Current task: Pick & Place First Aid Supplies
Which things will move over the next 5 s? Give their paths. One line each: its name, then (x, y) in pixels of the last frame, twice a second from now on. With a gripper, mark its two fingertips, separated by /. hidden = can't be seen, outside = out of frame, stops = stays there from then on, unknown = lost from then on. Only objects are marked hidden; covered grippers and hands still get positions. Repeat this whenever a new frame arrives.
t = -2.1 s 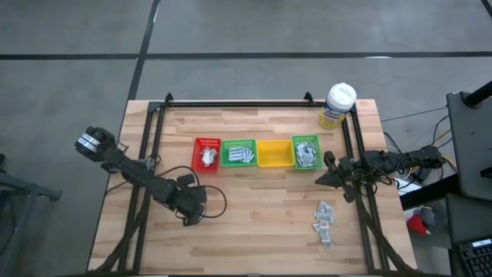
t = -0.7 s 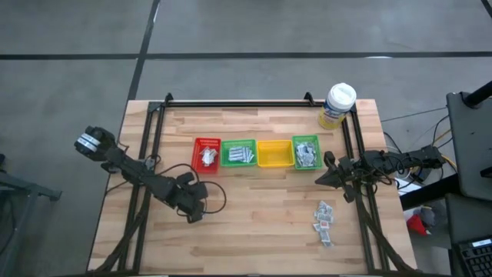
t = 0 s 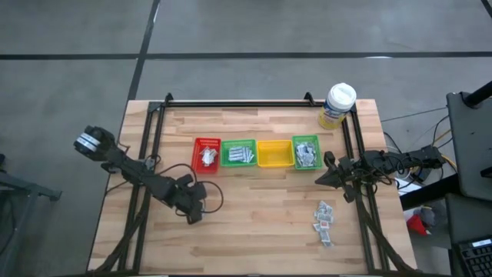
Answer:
robot's left gripper: (202, 200)/(204, 206) (201, 202)/(202, 205) (203, 205)/(204, 205) (205, 198)/(205, 198) (205, 196)/(205, 196) (205, 198)/(205, 199) (203, 197)/(206, 203) (204, 194)/(208, 200) (205, 195)/(208, 201) stops

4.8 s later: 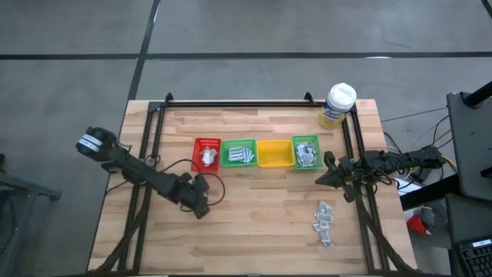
white sachet: hidden hidden hidden (223, 184) (236, 169) (249, 155) hidden hidden hidden hidden hidden
robot's left gripper: (202, 197)/(205, 203) (208, 202)/(208, 203) (213, 193)/(213, 193) (227, 170)/(227, 170) (242, 148)/(242, 148) (251, 139)/(251, 139) (246, 147)/(246, 147) (245, 149)/(245, 149) (244, 148)/(245, 151) (245, 144)/(247, 150) (238, 146)/(240, 150)

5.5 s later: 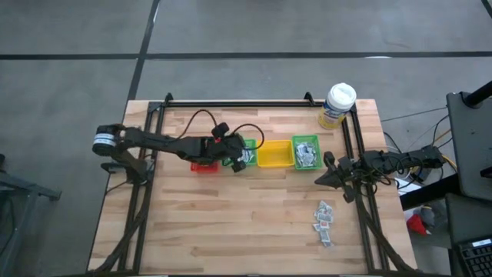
robot's left gripper: (241, 138)/(244, 143) (232, 169)/(234, 175) (221, 182)/(221, 188) (210, 163)/(211, 169) (205, 158)/(205, 163) (197, 158)/(197, 164) stops
robot's right gripper: (315, 183)/(315, 183) (315, 183)/(315, 183) (315, 183)/(315, 183) (316, 182)/(316, 182) (316, 182)/(316, 182) (316, 185)/(316, 185) (311, 186)/(311, 186) (316, 191)/(316, 191) (329, 184)/(329, 184) (335, 196)/(336, 194) (326, 201)/(329, 196)

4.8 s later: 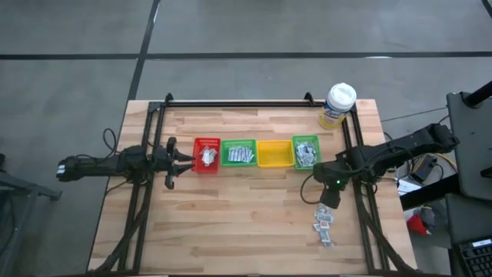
white and red packet: (325, 209) hidden hidden hidden hidden hidden hidden (272, 152) (273, 144) hidden hidden
robot's right gripper: (326, 200)/(328, 195) (322, 203)/(324, 198) (323, 207)/(324, 202) (320, 209)/(322, 204) (319, 205)/(319, 204) (316, 202)/(316, 202) (291, 195)/(291, 195) (279, 149)/(279, 149) (279, 147)/(279, 147) (277, 152)/(277, 152) (277, 154)/(277, 154)

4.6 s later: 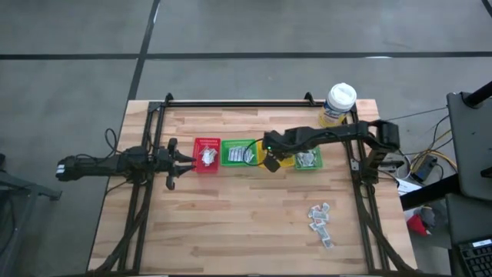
robot's right gripper: (277, 152)/(277, 152) (278, 154)/(278, 154) (277, 156)/(280, 153) (288, 155)/(291, 152) (291, 156)/(292, 154) (291, 159)/(294, 156) (306, 159)/(308, 157) (333, 171)/(337, 169) (346, 178)/(349, 177) (344, 180)/(347, 178) (336, 189)/(339, 187)

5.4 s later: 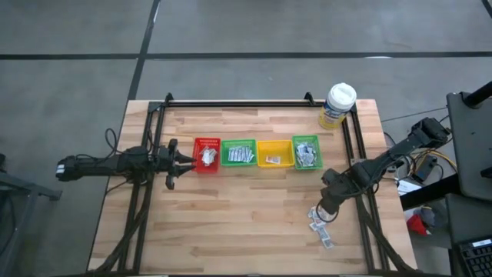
robot's right gripper: (334, 198)/(336, 196) (326, 214)/(329, 212) (331, 219)/(337, 216) (327, 219)/(334, 216) (325, 217)/(332, 214) (324, 217)/(331, 214) (325, 216)/(332, 214) (326, 214)/(330, 213) (328, 213)/(329, 212) (328, 213)/(328, 213) (327, 218)/(327, 218)

